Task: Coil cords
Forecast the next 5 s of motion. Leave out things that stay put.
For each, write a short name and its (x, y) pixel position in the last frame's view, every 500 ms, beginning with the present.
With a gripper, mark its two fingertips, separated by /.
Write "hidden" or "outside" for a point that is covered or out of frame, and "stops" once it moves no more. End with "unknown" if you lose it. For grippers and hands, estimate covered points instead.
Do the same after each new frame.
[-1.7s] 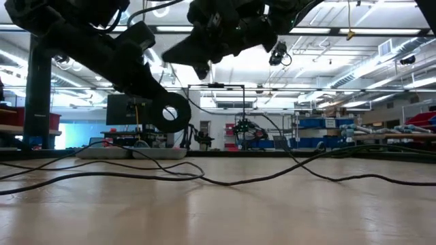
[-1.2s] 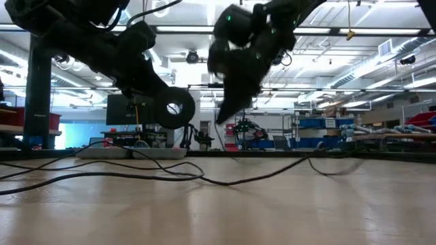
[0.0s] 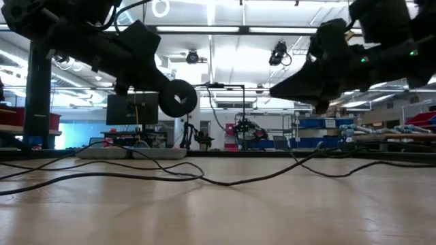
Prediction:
black spool: (178, 98) (178, 96) (178, 96) (178, 98) (178, 97) (180, 93) (182, 89) (182, 83) (181, 77) (179, 77) (173, 102)
robot's left gripper: (177, 89)/(177, 89) (177, 86)/(177, 86) (177, 87)/(177, 87) (177, 89)/(177, 89) (177, 89)/(177, 89) (177, 88)/(177, 88) (179, 84)/(179, 84) (185, 65)/(185, 65) (181, 56)/(181, 56) (176, 72)/(176, 72) (175, 97)/(175, 97)
robot's right gripper: (268, 94)/(268, 95) (219, 117)/(220, 117) (221, 131)/(221, 130) (221, 128)/(222, 128) (220, 122)/(222, 122) (224, 136)/(227, 135) (232, 141)/(232, 141) (218, 145)/(218, 145) (207, 140)/(207, 140) (163, 151)/(163, 151) (158, 122)/(158, 122)

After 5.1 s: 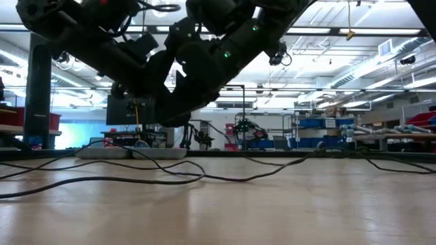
black spool: (172, 108) (177, 104) (182, 101) (187, 99) (186, 100) (185, 101) (184, 100) (183, 99) (185, 97) (187, 94) (189, 92)
robot's left gripper: (175, 100)/(175, 100) (180, 109)/(180, 109) (185, 103)/(185, 103) (193, 90)/(193, 90) (187, 100)/(187, 100) (193, 89)/(193, 89) (185, 96)/(185, 96) (182, 92)/(182, 92) (185, 89)/(185, 89) (187, 87)/(187, 87) (187, 86)/(187, 86)
robot's right gripper: (160, 119)/(160, 119) (183, 104)/(183, 104) (196, 113)/(196, 113) (185, 103)/(185, 103) (212, 92)/(212, 92) (223, 133)/(223, 133) (253, 167)/(254, 168) (281, 161)/(281, 161) (241, 137)/(242, 137) (231, 151)/(236, 151) (238, 158)/(240, 158)

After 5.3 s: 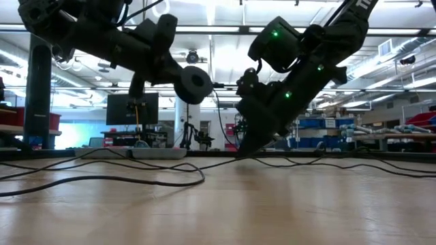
black spool: (193, 85) (194, 80) (183, 102) (179, 110) (173, 120) (166, 130) (161, 130) (168, 124) (190, 98) (198, 93) (206, 89)
long black cord: (213, 165) (211, 165) (207, 165) (205, 164) (203, 162) (200, 160) (201, 162) (202, 166) (204, 166) (206, 164) (208, 162)
robot's left gripper: (192, 78)/(192, 78) (192, 74)/(192, 74) (183, 95)/(183, 95) (178, 109)/(178, 109) (177, 109)/(177, 109) (171, 125)/(171, 125) (169, 124)/(169, 124) (173, 122)/(173, 122) (193, 91)/(193, 91) (202, 55)/(202, 55) (207, 73)/(207, 73)
robot's right gripper: (237, 157)/(237, 157) (215, 163)/(215, 163) (173, 129)/(173, 129) (165, 115)/(165, 115) (155, 100)/(155, 100) (153, 74)/(153, 74) (168, 87)/(168, 87) (207, 137)/(207, 137) (260, 143)/(260, 143) (291, 142)/(291, 142) (313, 135)/(313, 135)

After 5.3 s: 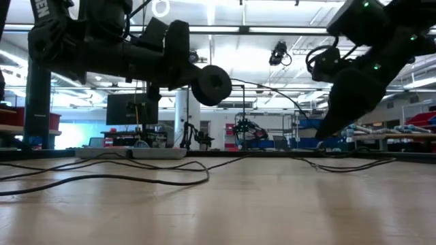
black spool: (212, 86) (211, 89) (211, 84) (210, 72) (205, 77) (205, 90) (209, 94) (211, 89) (213, 83) (214, 88) (217, 101)
robot's left gripper: (209, 76)/(209, 76) (210, 79)/(210, 79) (211, 66)/(211, 66) (209, 54)/(209, 54) (203, 62)/(203, 62) (201, 83)/(201, 83) (210, 80)/(210, 80) (212, 75)/(212, 75) (214, 69)/(214, 69) (214, 73)/(214, 73) (211, 98)/(211, 98)
robot's right gripper: (318, 138)/(318, 139) (348, 111)/(347, 114) (300, 78)/(303, 83) (268, 94)/(272, 96) (254, 65)/(259, 68) (257, 65)/(259, 71) (256, 120)/(259, 122) (231, 100)/(233, 104) (228, 91)/(228, 92) (230, 94)/(230, 94) (235, 106)/(235, 106)

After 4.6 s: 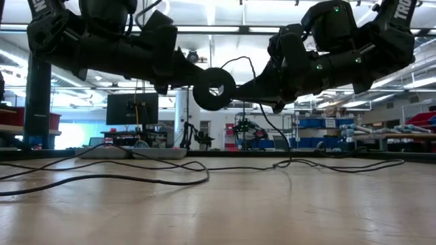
black spool: (214, 88) (218, 103) (221, 118) (223, 120) (224, 117) (225, 113) (225, 116) (211, 139) (208, 138) (221, 118) (222, 99)
long black cord: (208, 161) (205, 163) stops
robot's left gripper: (213, 77)/(213, 77) (210, 103)/(210, 103) (214, 120)/(214, 119) (215, 117)/(215, 117) (218, 110)/(218, 110) (221, 103)/(221, 103) (219, 108)/(219, 108) (202, 133)/(202, 133) (199, 131)/(199, 131) (214, 110)/(214, 110) (215, 98)/(215, 98)
robot's right gripper: (231, 96)/(231, 96) (236, 108)/(236, 108) (237, 111)/(237, 111) (237, 109)/(237, 109) (241, 111)/(241, 111) (239, 105)/(239, 105) (241, 111)/(241, 111) (248, 90)/(248, 94) (266, 100)/(266, 104) (251, 120)/(251, 122) (232, 113)/(232, 112)

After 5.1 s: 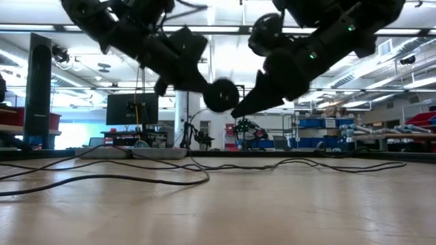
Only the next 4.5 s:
black spool: (221, 95) (221, 74) (221, 67) (221, 63) (220, 65) (216, 74) (216, 69) (216, 63) (214, 63) (212, 63)
robot's left gripper: (214, 90)/(214, 90) (213, 66)/(213, 66) (214, 60)/(214, 60) (216, 50)/(216, 50) (209, 69)/(209, 69) (204, 84)/(204, 84) (213, 56)/(213, 56) (199, 71)/(199, 71) (200, 68)/(200, 68) (205, 57)/(205, 57)
robot's right gripper: (233, 115)/(233, 115) (204, 107)/(208, 110) (193, 109)/(200, 115) (195, 110)/(199, 113) (200, 94)/(200, 94) (221, 83)/(221, 83) (226, 100)/(228, 101) (221, 107)/(225, 111) (226, 109)/(231, 110) (227, 111)/(231, 112)

